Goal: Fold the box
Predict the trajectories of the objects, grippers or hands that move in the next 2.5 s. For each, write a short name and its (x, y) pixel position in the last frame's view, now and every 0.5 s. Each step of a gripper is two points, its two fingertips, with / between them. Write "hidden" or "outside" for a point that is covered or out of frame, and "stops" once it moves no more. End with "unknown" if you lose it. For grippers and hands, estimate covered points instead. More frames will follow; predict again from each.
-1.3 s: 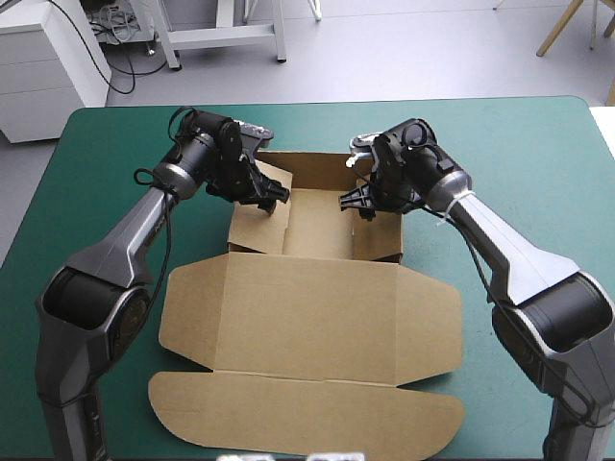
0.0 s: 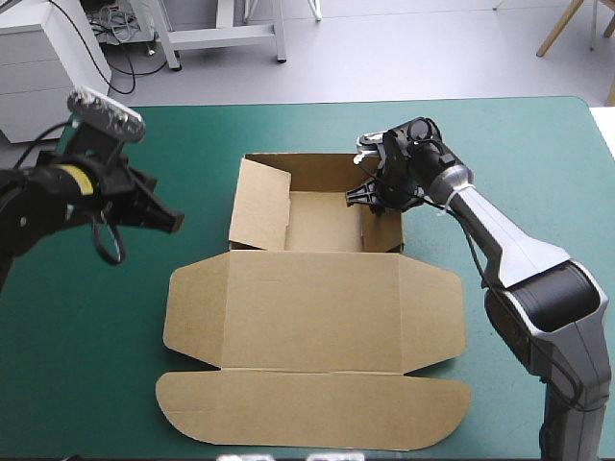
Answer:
brown cardboard box: (314, 299) (334, 299) (448, 266) (497, 267) (527, 277) (530, 274)
left gripper: (174, 226)/(158, 206) (136, 383)/(119, 361) outside outside outside outside
right gripper: (379, 215)/(403, 212) (397, 211)/(411, 208) (537, 186)/(550, 185) outside outside outside

